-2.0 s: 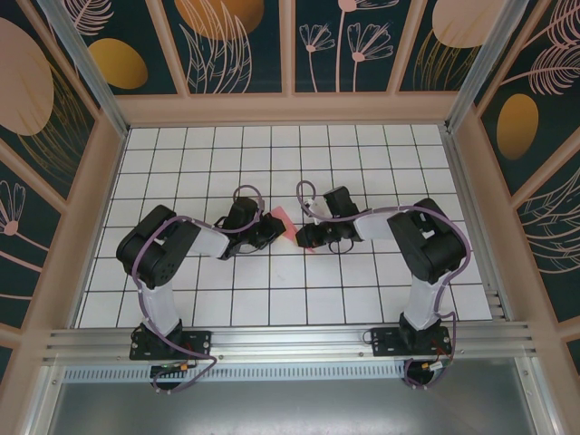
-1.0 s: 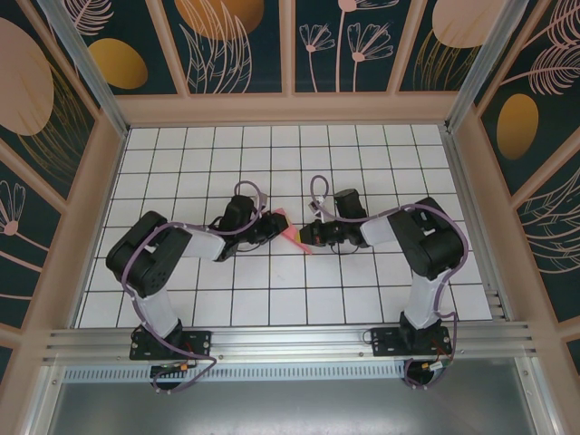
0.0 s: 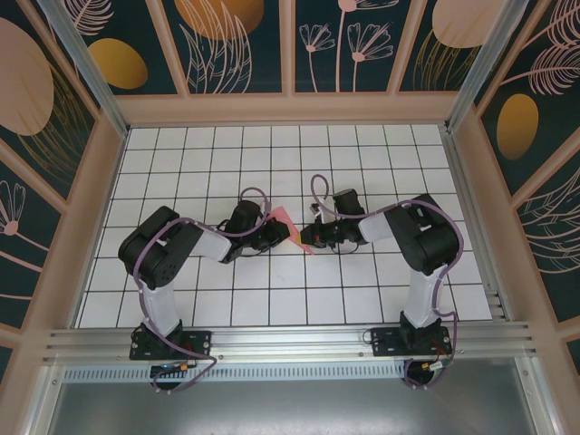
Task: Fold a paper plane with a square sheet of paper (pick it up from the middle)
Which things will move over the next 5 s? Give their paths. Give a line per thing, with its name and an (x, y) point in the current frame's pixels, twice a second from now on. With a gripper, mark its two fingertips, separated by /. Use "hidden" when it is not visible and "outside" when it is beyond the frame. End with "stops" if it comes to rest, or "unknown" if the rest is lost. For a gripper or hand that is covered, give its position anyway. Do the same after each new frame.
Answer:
robot's right gripper: (297, 241)/(298, 241) (298, 240)/(300, 240) (302, 244)/(303, 245) (302, 244)/(304, 244) (304, 247)/(305, 247) (306, 248)/(308, 248) (298, 237)/(300, 237) (299, 244)/(300, 244) (303, 243)/(303, 243) (304, 244)/(304, 244) (307, 247)/(307, 247)

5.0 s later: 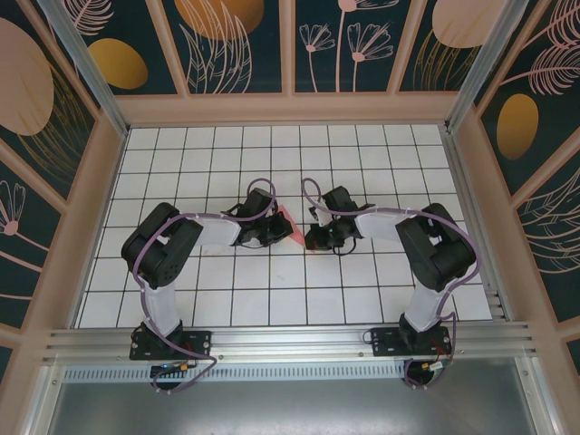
robot's left gripper: (288, 233)/(290, 232) (288, 233)/(290, 232) (288, 232)/(290, 231) (289, 232)/(290, 231) (280, 218)/(285, 216) (283, 219)/(287, 217) (281, 222)/(285, 221) (279, 223)/(283, 222) (265, 215)/(269, 214) (257, 210)/(261, 208) (274, 213)/(277, 212)
robot's right gripper: (307, 247)/(308, 247) (311, 250)/(311, 250) (316, 251)/(317, 251) (297, 238)/(297, 238) (300, 241)/(300, 241) stops

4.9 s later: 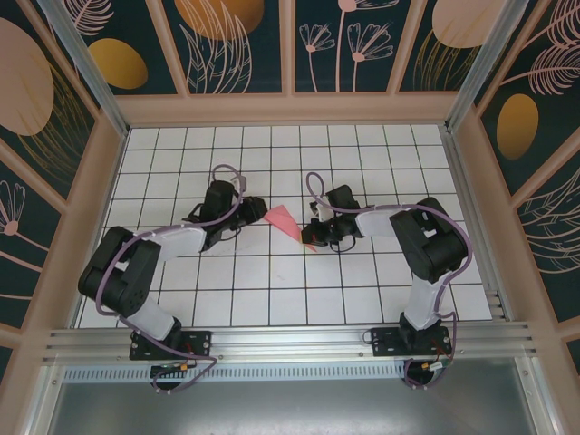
pink paper plane: (287, 225) (287, 225) (287, 225) (287, 225) (288, 225) (289, 225) (291, 226) (292, 226) (292, 227) (298, 229) (306, 231)
robot's left gripper: (262, 207)/(266, 206) (293, 228)/(294, 227) (291, 229)/(293, 229) (273, 219)/(275, 218) (257, 214)/(259, 213) (241, 215)/(250, 210) (267, 222)/(284, 214) (278, 227)/(294, 220) (279, 231)/(286, 227) (289, 218)/(290, 218) (306, 218)/(307, 218)
robot's right gripper: (302, 241)/(303, 241) (302, 241)/(303, 241) (302, 242)/(303, 242) (302, 242)/(303, 242) (303, 241)/(303, 242) (303, 219)/(313, 221) (325, 215)/(342, 219) (333, 216)/(350, 221) (333, 216)/(350, 222) (335, 213)/(351, 219) (325, 213)/(335, 218)

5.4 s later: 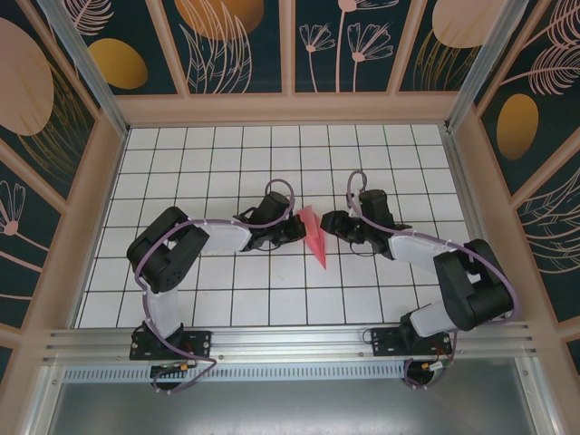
pink paper plane: (313, 233) (313, 233) (314, 233) (314, 233) (314, 233) (315, 232) (320, 227) (324, 223) (323, 222) (320, 219) (314, 213)
robot's left gripper: (304, 232)/(305, 232) (304, 232)/(304, 232) (303, 232)/(304, 232) (303, 233)/(304, 233) (303, 233)/(304, 233) (303, 233)/(304, 233) (297, 234)/(303, 232) (255, 215)/(276, 206) (240, 223)/(266, 212) (238, 225)/(266, 212) (225, 227)/(253, 213)
robot's right gripper: (321, 222)/(329, 227) (312, 225)/(321, 228) (312, 231)/(323, 234) (313, 231)/(325, 233) (314, 237)/(326, 238) (310, 246)/(321, 246) (320, 242)/(320, 242) (327, 231)/(328, 231) (326, 230)/(328, 230) (323, 230)/(326, 231) (312, 207)/(313, 207)

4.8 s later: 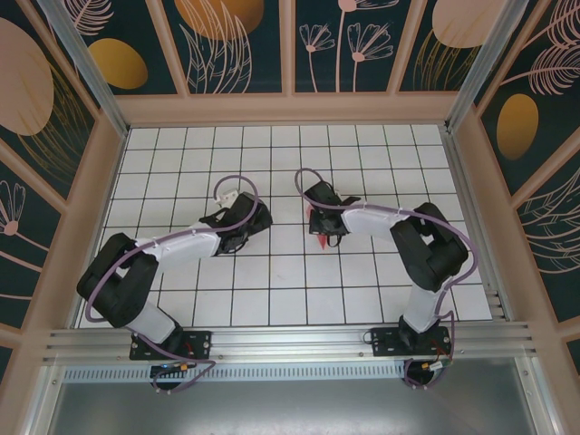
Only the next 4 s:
pink paper plane: (318, 217) (309, 207) (300, 198) (293, 190) stops
robot's left gripper: (233, 227)/(261, 214) (217, 230)/(245, 216) (216, 231)/(243, 217) (209, 215)/(238, 201) (166, 198)/(197, 182) (140, 210)/(171, 195) (149, 206)/(181, 198) (152, 202)/(184, 195) (151, 201)/(183, 194)
robot's right gripper: (322, 225)/(323, 225) (300, 198)/(301, 198) (296, 200)/(299, 200) (289, 185)/(303, 186) (359, 156)/(391, 167) (412, 195)/(442, 210) (400, 193)/(430, 203) (393, 194)/(423, 200) (393, 192)/(424, 198)

